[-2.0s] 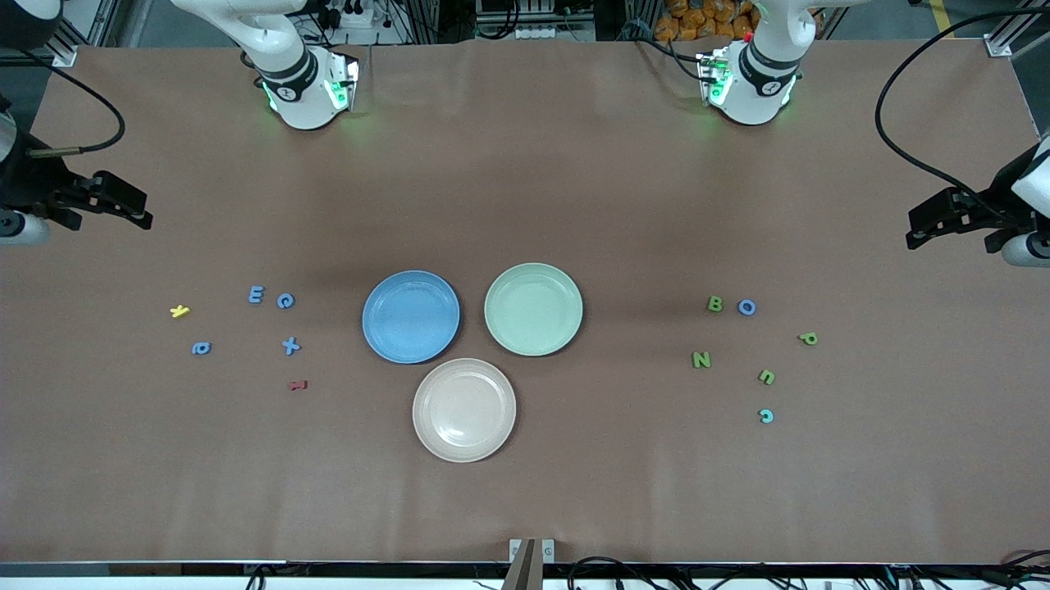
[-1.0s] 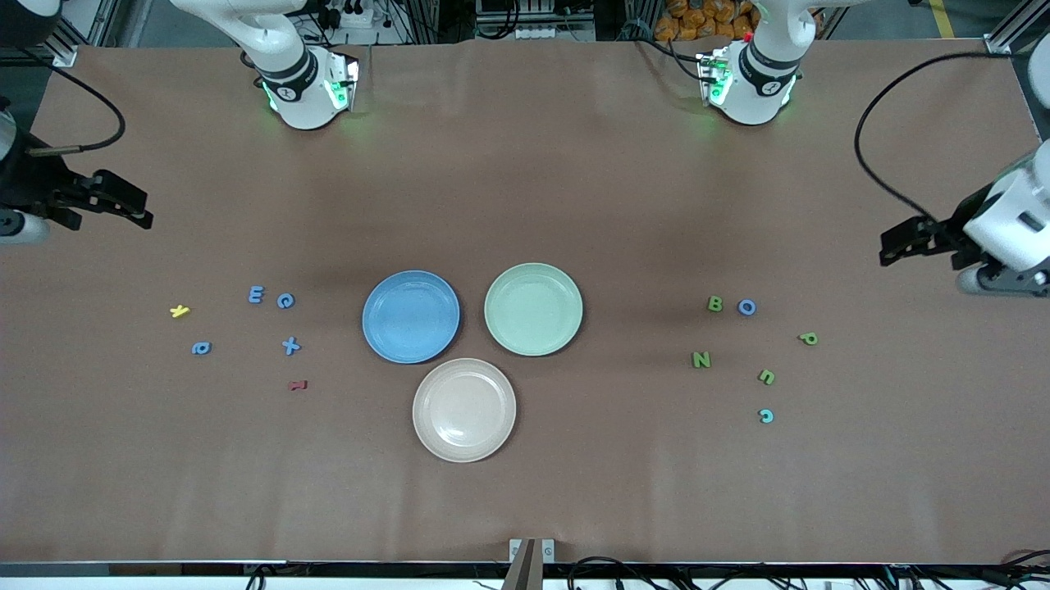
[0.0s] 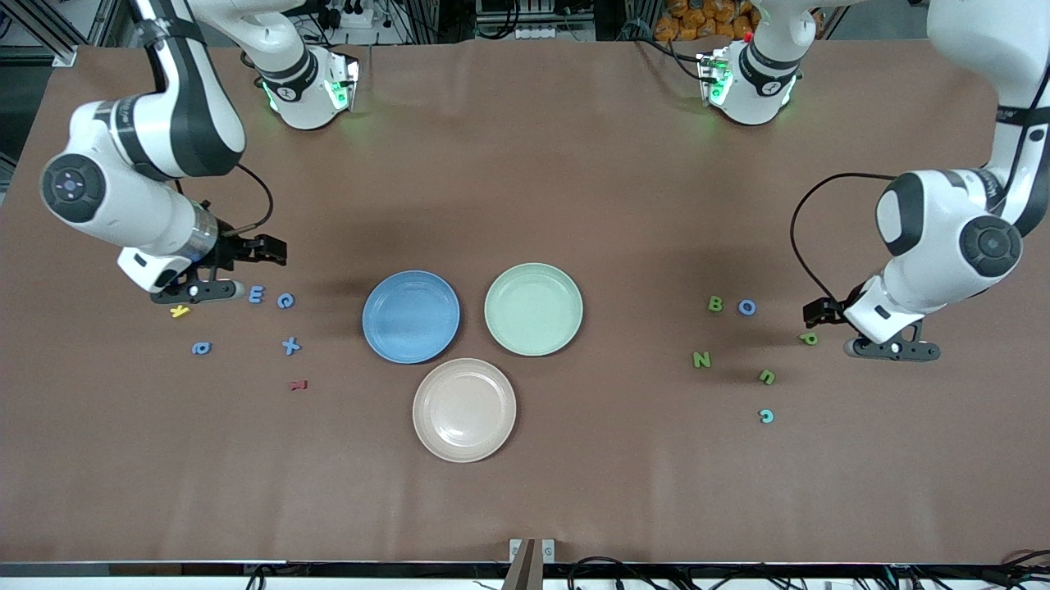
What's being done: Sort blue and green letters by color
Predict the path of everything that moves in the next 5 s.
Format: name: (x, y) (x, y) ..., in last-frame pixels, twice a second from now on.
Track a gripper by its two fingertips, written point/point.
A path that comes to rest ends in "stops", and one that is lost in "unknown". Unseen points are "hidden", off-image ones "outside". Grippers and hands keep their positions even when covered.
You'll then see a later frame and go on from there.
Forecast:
blue letter G: (285, 300) (285, 300) (285, 300) (285, 300) (285, 300) (285, 300) (285, 300) (285, 303) (284, 319) (315, 324) (381, 315)
robot's left gripper: (809, 326)/(857, 329) (805, 345)/(849, 341) (799, 343)/(837, 338) (793, 344)/(827, 339) (792, 343)/(823, 338) (792, 342)/(820, 338) (791, 341)/(817, 337) (797, 342)/(812, 339) (793, 345)/(809, 343) (746, 322)/(764, 324) (643, 294)/(662, 296)
robot's right gripper: (235, 265)/(283, 260) (251, 286)/(295, 278) (248, 301)/(289, 295) (251, 305)/(291, 299) (265, 306)/(305, 300) (267, 303)/(307, 297) (270, 300)/(307, 295) (280, 301)/(295, 299) (265, 321)/(281, 318) (312, 323)/(329, 323) (369, 308)/(385, 311)

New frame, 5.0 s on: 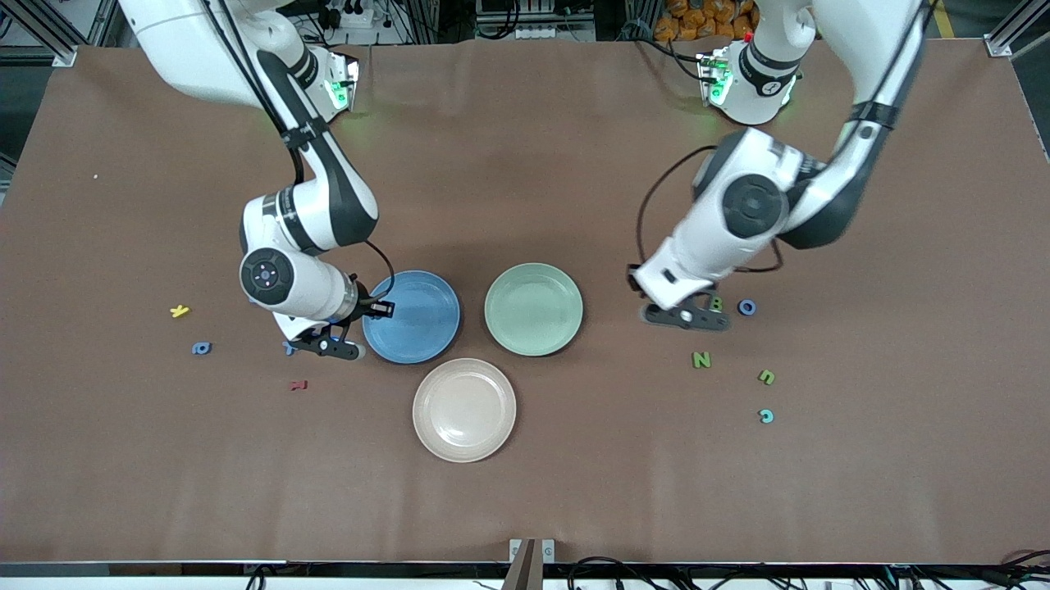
blue letter X: (290, 344) hidden (290, 344) hidden (290, 344) hidden hidden hidden hidden hidden (359, 321)
robot's left gripper: (643, 294)/(662, 296) (550, 269)/(568, 270) (526, 294)/(558, 297) (597, 323)/(644, 328) (685, 335)/(731, 339) (695, 352)/(733, 344) (693, 358)/(729, 351) (692, 358)/(725, 352) (690, 358)/(720, 353) (689, 358)/(716, 353) (694, 359)/(708, 356)
robot's right gripper: (369, 308)/(385, 311) (351, 314)/(381, 323) (306, 327)/(346, 331) (255, 361)/(296, 347) (265, 371)/(301, 343) (272, 361)/(304, 332) (273, 358)/(306, 330) (279, 357)/(307, 332) (286, 352)/(297, 342) (289, 352)/(301, 343) (332, 327)/(346, 321)

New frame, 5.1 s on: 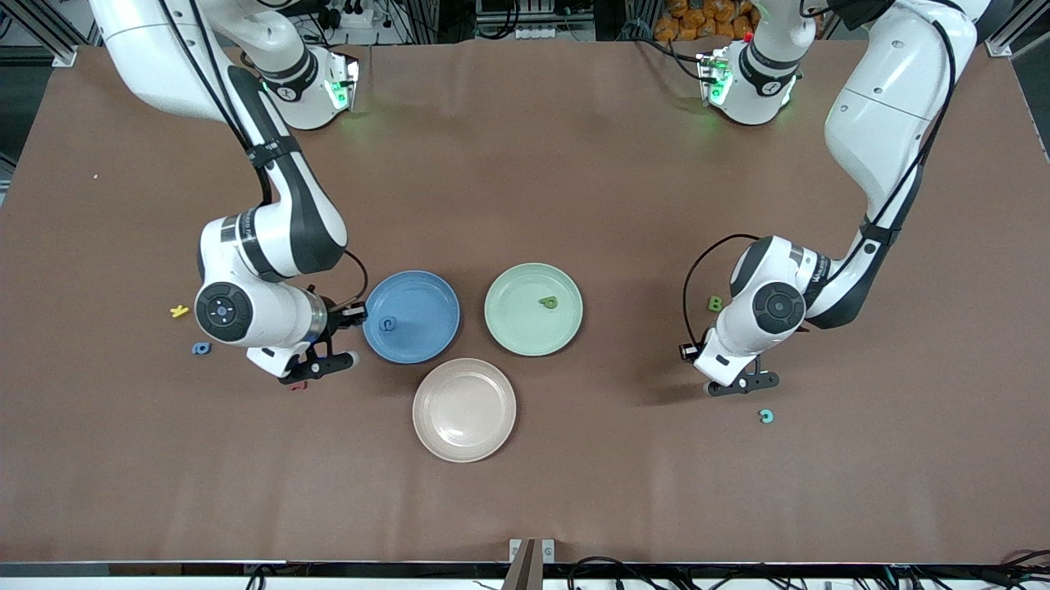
blue letter X: (359, 321) (379, 332) (399, 343) stops
robot's left gripper: (694, 359)/(708, 356) (671, 355)/(686, 352) (608, 326)/(623, 323) (570, 311)/(585, 307) (548, 299)/(563, 294) (530, 290)/(544, 285) (522, 295)/(536, 290) (512, 304)/(552, 296) (603, 330)/(653, 326) (680, 339)/(728, 331) (756, 365)/(794, 366)
robot's right gripper: (344, 323)/(359, 319) (355, 324)/(375, 325) (325, 327)/(368, 332) (239, 348)/(280, 344) (171, 357)/(214, 344) (177, 344)/(218, 331) (175, 349)/(218, 338) (184, 346)/(226, 340) (186, 351)/(222, 346) (198, 351)/(214, 349) (238, 355)/(255, 351)

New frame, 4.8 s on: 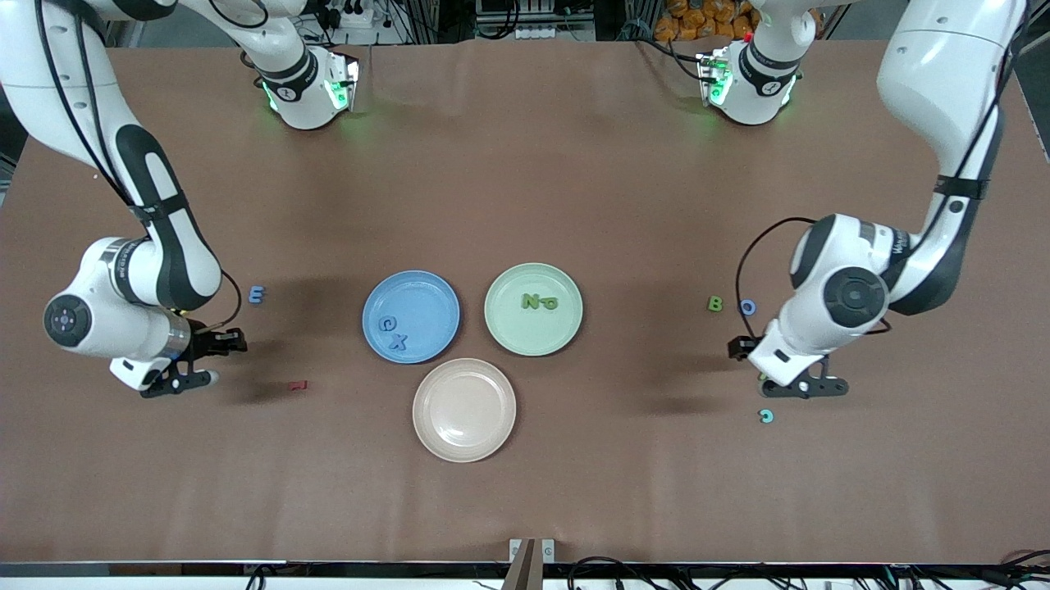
small blue rounded letter: hidden hidden (347, 333) (409, 326) (434, 330) stops
robot's left gripper: (738, 356)/(785, 354) (744, 370)/(778, 374) (739, 370)/(769, 380) (747, 371)/(773, 382) (749, 374)/(776, 385) (758, 377)/(785, 388) (755, 377)/(779, 387) (753, 376)/(774, 385) (758, 379)/(770, 384) (752, 380)/(763, 385) (685, 363)/(697, 368)
robot's right gripper: (226, 351)/(242, 347) (283, 349)/(300, 347) (336, 325)/(353, 327) (356, 302)/(388, 313) (316, 300)/(358, 311) (283, 303)/(327, 308) (238, 285)/(281, 286) (210, 277)/(252, 276) (226, 280)/(266, 279) (234, 286)/(272, 286) (234, 294)/(272, 293)

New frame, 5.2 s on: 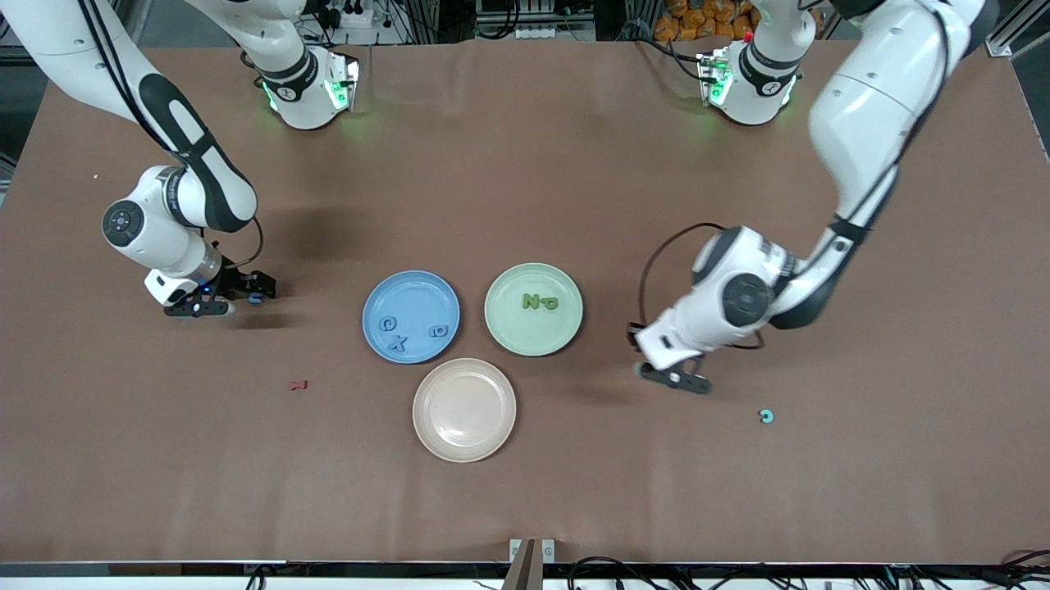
blue letter E: (256, 295) (256, 295) (256, 295) hidden hidden hidden hidden (376, 319) (398, 323) stops
robot's left gripper: (641, 349)/(653, 352) (552, 309)/(564, 310) (524, 303)/(536, 303) (513, 308)/(545, 308) (595, 316)/(642, 313) (671, 296)/(717, 298) (694, 285)/(737, 293) (692, 283)/(734, 293) (690, 287)/(728, 297) (697, 300)/(733, 308) (697, 301)/(732, 307)
robot's right gripper: (233, 296)/(271, 294) (235, 298)/(273, 296) (245, 301)/(266, 299) (246, 305)/(258, 305) (218, 312)/(231, 310) (234, 318)/(248, 316) (330, 325)/(343, 322) (363, 314)/(381, 317) (334, 315)/(376, 324) (251, 339)/(297, 335) (210, 309)/(263, 302)

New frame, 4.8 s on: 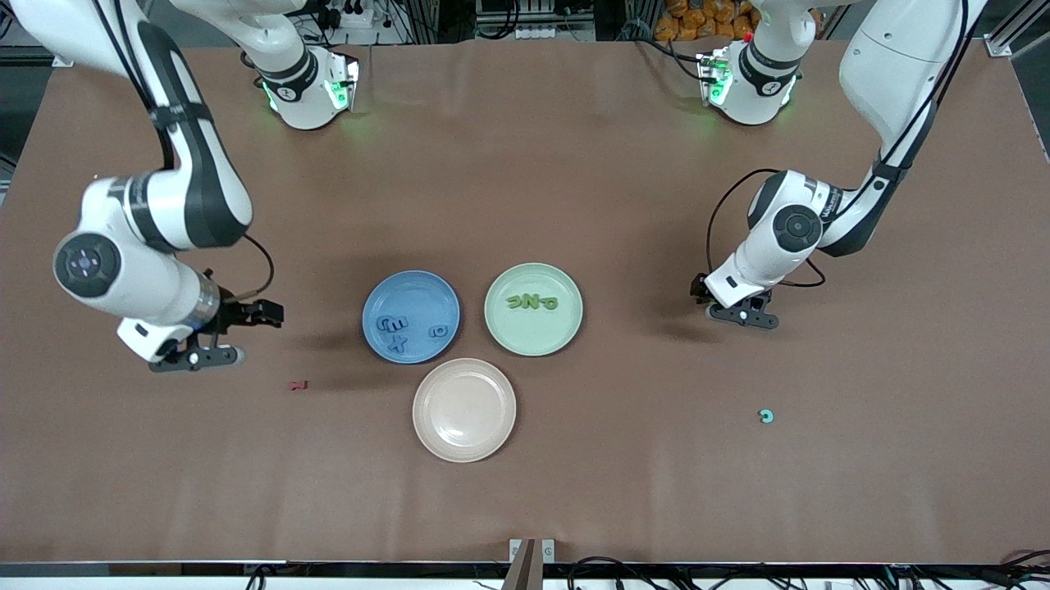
robot's left gripper: (699, 301)/(734, 308) (698, 302)/(729, 307) (707, 305)/(720, 307) (695, 309)/(708, 312) (632, 313)/(645, 317) (527, 311)/(540, 312) (501, 328)/(528, 330) (576, 346)/(631, 344) (698, 265)/(763, 254) (764, 239)/(831, 224) (863, 230)/(928, 212)
robot's right gripper: (226, 328)/(276, 322) (170, 280)/(229, 272) (116, 260)/(181, 251) (121, 235)/(185, 223) (119, 138)/(184, 126) (115, 120)/(186, 113) (172, 121)/(240, 110) (177, 129)/(246, 120) (120, 181)/(190, 180) (141, 206)/(207, 205) (106, 200)/(172, 202)

